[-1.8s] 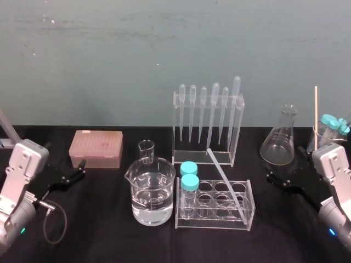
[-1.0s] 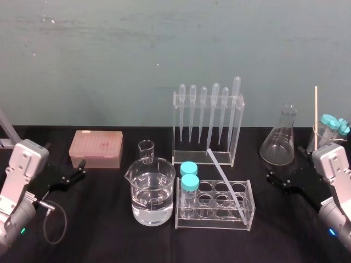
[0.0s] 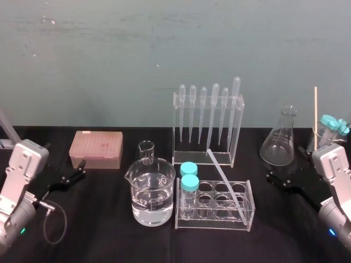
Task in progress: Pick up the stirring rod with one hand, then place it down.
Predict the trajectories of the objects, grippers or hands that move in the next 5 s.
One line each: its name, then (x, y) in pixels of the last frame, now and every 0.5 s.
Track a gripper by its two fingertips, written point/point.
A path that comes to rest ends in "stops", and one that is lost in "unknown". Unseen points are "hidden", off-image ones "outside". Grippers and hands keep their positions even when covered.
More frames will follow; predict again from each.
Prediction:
translucent white stirring rod: (228, 187) (228, 187) (228, 187) (228, 187) (228, 187) (228, 187) (228, 187) (230, 185) (230, 157) (236, 138) (245, 138)
robot's right gripper: (266, 164)/(296, 149) (268, 160)/(298, 144) (227, 145)/(257, 118) (204, 166)/(227, 144) (203, 176)/(224, 155) (203, 174)/(223, 155) (208, 169)/(218, 159) (214, 166)/(216, 164) (219, 147)/(221, 145) (230, 103)/(232, 101) (240, 125)/(242, 123)

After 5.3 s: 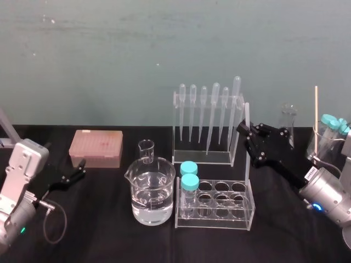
translucent white stirring rod: (247, 144) (247, 143) (246, 143) (246, 143) (246, 143) (246, 143) (246, 143) (245, 143) (243, 144) (239, 153) (235, 164)
robot's right gripper: (239, 124)/(241, 122) (238, 123)/(240, 121) (238, 123)/(240, 121) (238, 123)/(240, 121) (238, 122)/(240, 121) (238, 122)/(240, 121) (238, 122)/(240, 121) (237, 122)/(239, 120) (234, 123)/(236, 121) (228, 134)/(230, 132) (224, 144)/(226, 142)

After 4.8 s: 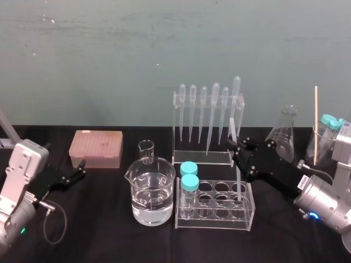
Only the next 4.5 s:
translucent white stirring rod: (236, 159) (232, 171) (229, 178) (229, 180) (228, 187) stops
robot's right gripper: (226, 140)/(228, 137) (221, 152)/(222, 150) (214, 162)/(216, 160) (215, 161)/(216, 159) (209, 164)/(218, 153) (207, 159)/(225, 138) (251, 124)/(278, 108) (261, 161)/(288, 149) stops

